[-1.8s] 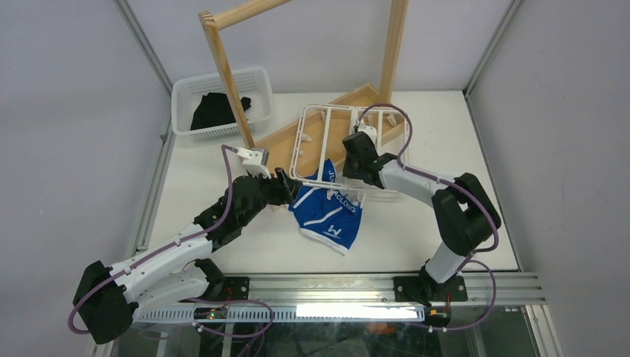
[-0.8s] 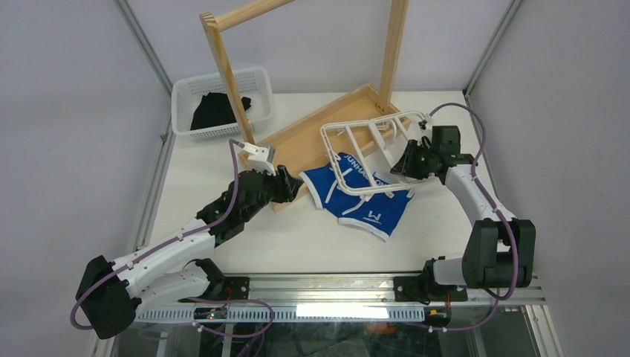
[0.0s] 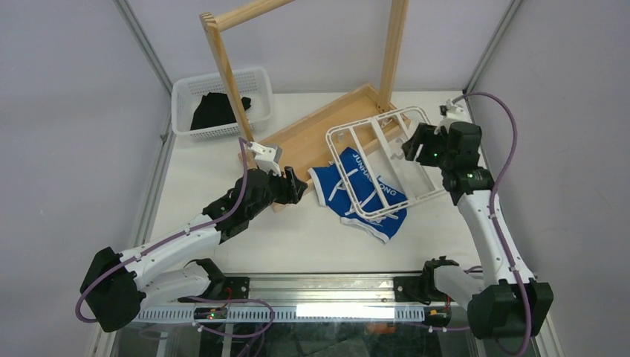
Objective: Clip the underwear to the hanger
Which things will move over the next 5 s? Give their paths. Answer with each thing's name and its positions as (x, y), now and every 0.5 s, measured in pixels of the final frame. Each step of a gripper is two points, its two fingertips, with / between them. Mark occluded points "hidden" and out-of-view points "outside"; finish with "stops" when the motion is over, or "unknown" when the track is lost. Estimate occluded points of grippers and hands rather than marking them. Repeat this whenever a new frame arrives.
white plastic clip hanger: (387, 161) (391, 161) (390, 161) (388, 160) (395, 160) (398, 165) (394, 170) (390, 174) (387, 170) (383, 164) (382, 166)
blue underwear with white trim: (358, 195) (358, 195) (359, 195) (361, 195) (367, 199) (373, 220) (374, 226) (372, 226) (374, 224) (377, 219) (377, 219)
robot's left gripper: (291, 182)/(306, 184) (293, 185)/(308, 187) (301, 192)/(316, 193) (312, 197)/(328, 197) (327, 199)/(327, 199) (338, 236)/(339, 236) (312, 224)/(328, 230) (303, 204)/(318, 213) (316, 196)/(329, 208) (317, 195)/(328, 207) (325, 198)/(334, 213)
robot's right gripper: (403, 146)/(421, 148) (335, 185)/(349, 179) (340, 174)/(344, 173) (342, 169)/(345, 168) (349, 167)/(352, 166) (357, 174)/(360, 173) (355, 191)/(357, 190) (354, 199)/(356, 197) (357, 196)/(359, 194) stops

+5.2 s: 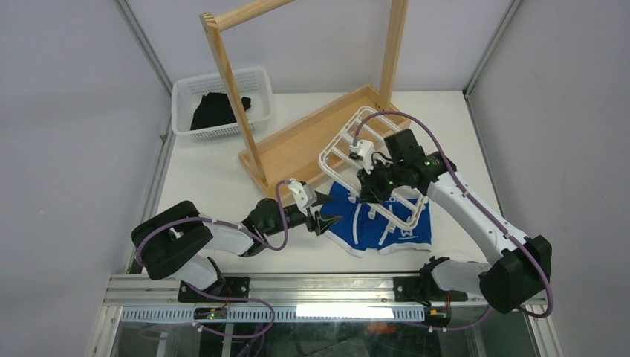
robot's left gripper: (334, 198)/(342, 215) (347, 207)/(351, 227) (362, 209)/(362, 229) (367, 203)/(368, 224) (369, 200)/(371, 221) (369, 196)/(373, 217) (372, 198)/(374, 217) (369, 198)/(372, 216) (368, 197)/(371, 214) stops

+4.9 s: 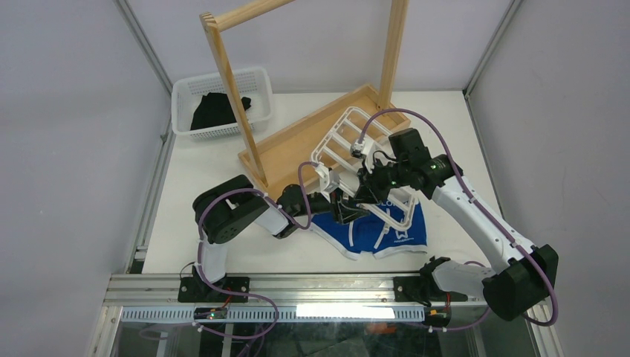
robot's left gripper: (368, 200)/(370, 211) (368, 199)/(371, 213) (368, 199)/(370, 210) (355, 206)/(358, 221) (347, 210)/(351, 225) (359, 197)/(363, 216) (364, 197)/(368, 217) (366, 196)/(370, 217) (367, 198)/(370, 220) (368, 197)/(371, 218) (369, 203)/(370, 212)

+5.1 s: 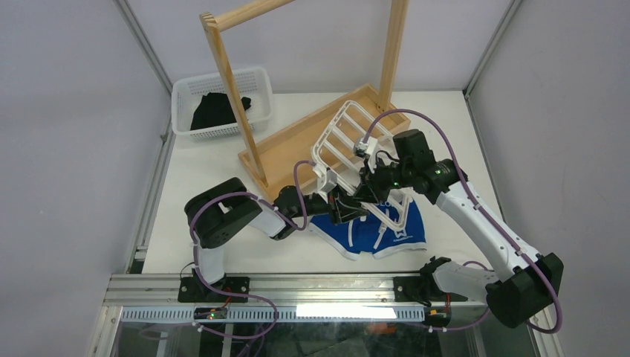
white plastic clip hanger: (372, 165) (374, 166) (383, 172) (392, 164) (406, 154) (405, 154) (403, 155) (401, 157) (400, 158) (395, 156) (389, 150)
blue underwear with white trim: (370, 223) (370, 223) (370, 227) (378, 224) (392, 220) (394, 218) (394, 217) (393, 218) (392, 219) (391, 218) (388, 215)
wooden hanging rack with tray base: (310, 118) (310, 118) (310, 118) (310, 118) (310, 118) (310, 118) (310, 118) (310, 118) (309, 118) (305, 112) (297, 104)
white plastic basket: (222, 103) (222, 103) (222, 103) (222, 103) (222, 103) (222, 103) (222, 103) (222, 103) (222, 103) (217, 102) (206, 99)
black garment: (218, 110) (218, 110) (218, 110) (218, 110) (218, 110) (218, 110) (218, 110) (218, 110) (218, 110) (214, 109) (204, 106)
robot's left gripper: (369, 206)/(370, 210) (366, 204)/(367, 208) (364, 194)/(365, 197) (376, 187)/(378, 190) (377, 176)/(380, 178) (369, 182)/(372, 184) (363, 186)/(366, 188) (365, 191)/(368, 194) (364, 191)/(367, 193) (352, 186)/(355, 188) (347, 183)/(350, 185)
robot's right gripper: (353, 198)/(354, 195) (353, 198)/(356, 192) (358, 186)/(368, 175) (366, 197)/(372, 194) (372, 205)/(379, 207) (373, 201)/(382, 202) (361, 146)/(367, 145) (359, 146)/(359, 146) (361, 164)/(361, 164) (337, 164)/(337, 164) (327, 152)/(330, 152)

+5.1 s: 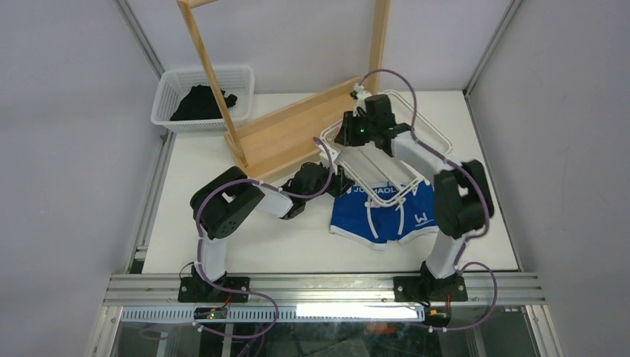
robot's right gripper: (336, 140)/(341, 140) (365, 176)/(371, 175) (343, 218)/(347, 217) (347, 231)/(351, 230) (351, 216)/(365, 212) (342, 201)/(355, 196) (346, 203)/(352, 201) (358, 209)/(360, 209) (367, 195)/(374, 195) (357, 202)/(367, 201) (356, 197)/(367, 196)

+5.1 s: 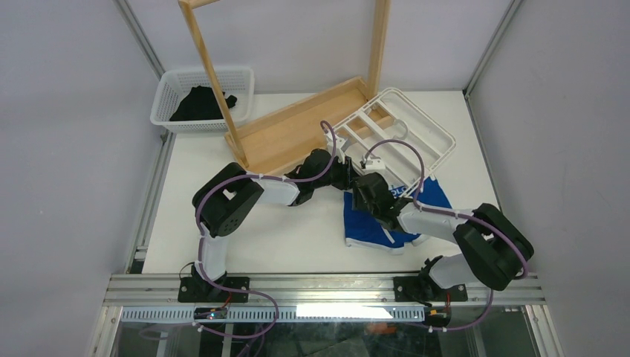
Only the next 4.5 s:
robot's left gripper: (358, 176)/(361, 178) (356, 176)/(360, 177) (357, 176)/(360, 178) (362, 169)/(365, 170) stops
robot's right gripper: (355, 196)/(367, 195) (357, 197)/(366, 196) (366, 198)/(366, 198) (369, 202)/(369, 202) (369, 196)/(369, 196) stops

